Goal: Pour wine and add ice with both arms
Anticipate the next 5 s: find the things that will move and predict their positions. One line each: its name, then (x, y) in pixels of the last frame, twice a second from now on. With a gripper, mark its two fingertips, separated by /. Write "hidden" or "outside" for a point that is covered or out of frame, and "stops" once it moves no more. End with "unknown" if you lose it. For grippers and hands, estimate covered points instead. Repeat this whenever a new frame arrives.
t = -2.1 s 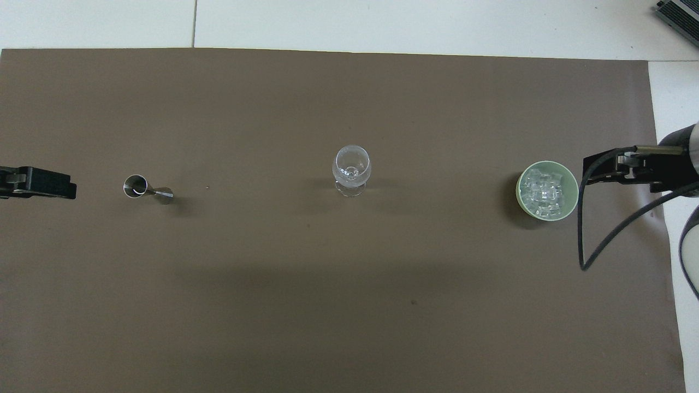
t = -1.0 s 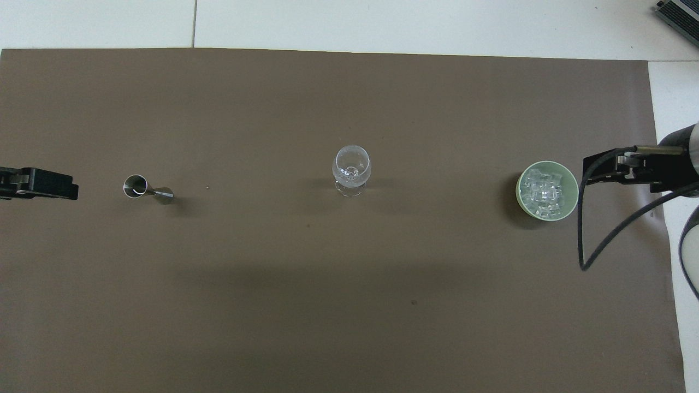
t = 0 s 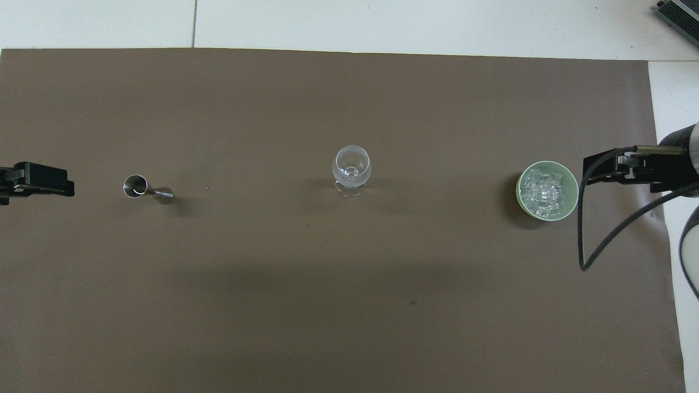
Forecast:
robot's left gripper: (67, 189)/(5, 197) (43, 194)/outside (45, 187)/(17, 236) (51, 180)/(43, 232) (68, 183)/(76, 229) (77, 190)/(96, 228) (98, 192)/(116, 226) (115, 187)/(135, 217) (135, 176)/(159, 204) (139, 177)/(162, 203) (145, 178)/(162, 197)

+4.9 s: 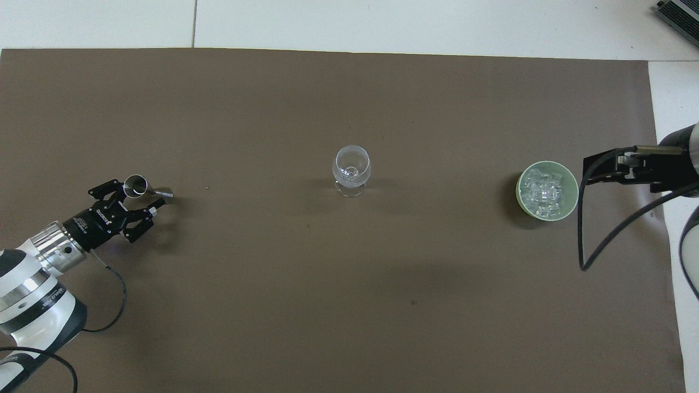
steel jigger: (149, 191) (150, 191) (147, 189) (148, 183) (159, 168) (183, 152) (217, 139) (261, 137) (295, 143) (311, 144) (316, 140)
robot's left gripper: (144, 178)/(162, 198) (149, 181)/(160, 193) (152, 183)/(158, 189) (148, 176)/(154, 183) (162, 160)/(168, 167) (183, 142)/(189, 149) (219, 132)/(226, 139) (263, 130)/(271, 137) (295, 134)/(303, 142) (310, 135)/(317, 143) (317, 129)/(324, 137)

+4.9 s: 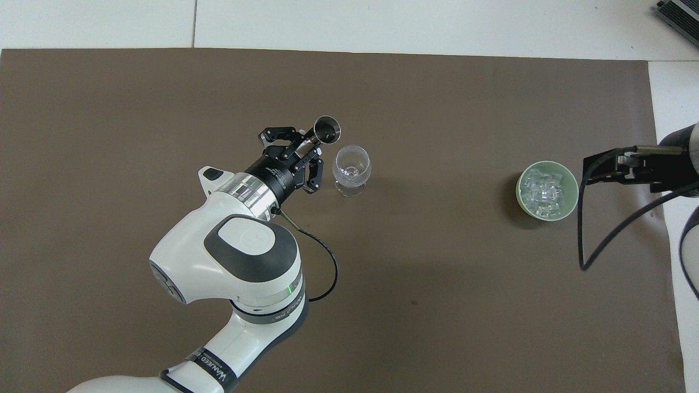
steel jigger: (315, 140) (323, 142) (326, 144) (328, 145) (329, 144) (330, 143) stops
robot's left gripper: (312, 127)/(320, 136) (320, 131)/(327, 140) (320, 131)/(326, 140) (321, 133)/(326, 143) (324, 131)/(328, 141) (326, 130)/(330, 139) stops

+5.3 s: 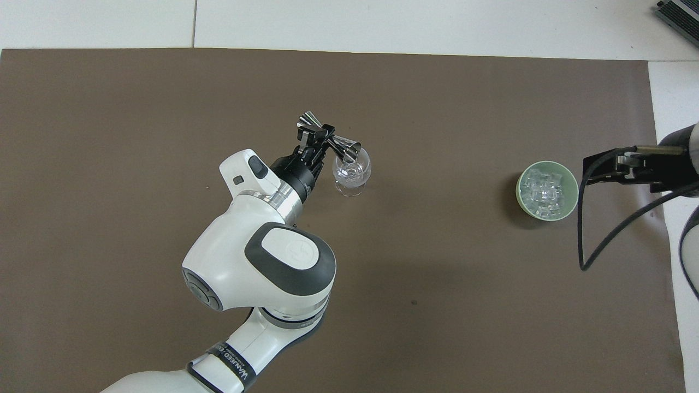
steel jigger: (330, 136) (330, 136) (328, 134) (327, 130) (328, 128) (328, 128) (328, 129) (326, 129) (322, 126) stops
robot's left gripper: (329, 125)/(328, 134) (329, 125)/(327, 134) (327, 123)/(325, 131) (327, 117)/(325, 126) (328, 116)/(325, 124) (328, 116)/(325, 124) (330, 119)/(326, 127) (330, 118)/(326, 126) (324, 115)/(321, 123) stops

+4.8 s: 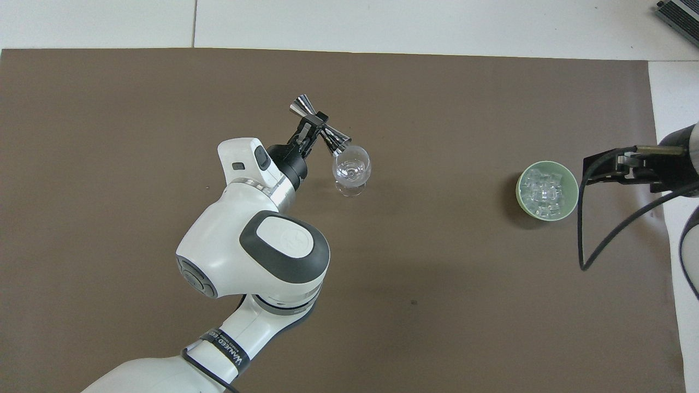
steel jigger: (321, 124) (320, 124) (318, 125) (309, 121) (293, 116) (256, 118) (210, 131) (163, 151) (142, 167) (142, 174) (146, 180)
robot's left gripper: (322, 113)/(319, 121) (322, 113)/(318, 120) (320, 116)/(318, 124) (311, 106)/(313, 116) (295, 101)/(302, 111) (255, 102)/(263, 111) (210, 121)/(218, 129) (168, 143)/(176, 150) (146, 161)/(152, 167) (146, 169)/(152, 174) (152, 174)/(157, 180)
robot's right gripper: (652, 184)/(588, 177) (652, 184)/(588, 177) (652, 184)/(588, 177) (652, 184)/(588, 177) (652, 184)/(588, 177) (652, 184)/(588, 177) (652, 184)/(588, 177) (652, 184)/(588, 177) (653, 185)/(589, 178) (628, 159)/(569, 153) (588, 151)/(538, 148)

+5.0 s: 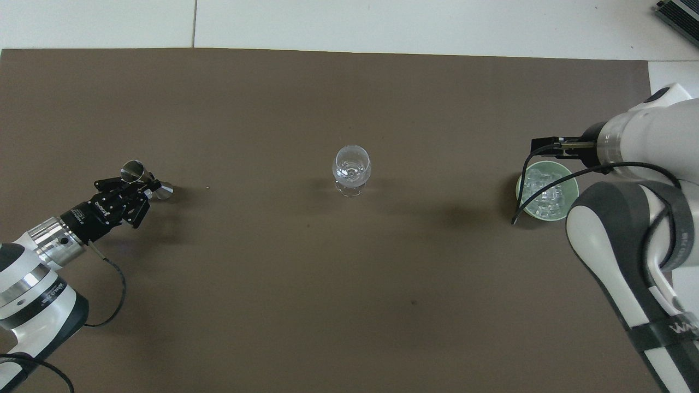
steel jigger: (146, 180) (149, 183) (152, 185) (157, 187) stops
clear ice cube: (541, 194) (541, 194) (541, 194) (541, 194) (541, 194) (542, 188) (517, 178) (468, 173) (415, 170) (390, 160) (375, 146)
robot's left gripper: (152, 175)/(157, 180) (152, 177)/(157, 183) (157, 179)/(162, 184) (161, 179)/(166, 185) (163, 180)/(169, 186) (164, 180)/(169, 186) (162, 179)/(171, 189) (156, 176)/(173, 195) (145, 184)/(165, 215) (116, 189)/(126, 227) (78, 182)/(76, 225)
robot's right gripper: (584, 151)/(536, 149) (579, 172)/(537, 172) (566, 190)/(529, 190) (558, 192)/(539, 192) (553, 192)/(542, 192) (557, 180)/(545, 181) (539, 173)/(525, 173) (479, 174)/(465, 171) (426, 170)/(414, 163) (398, 161)/(387, 152) (383, 149)/(373, 138)

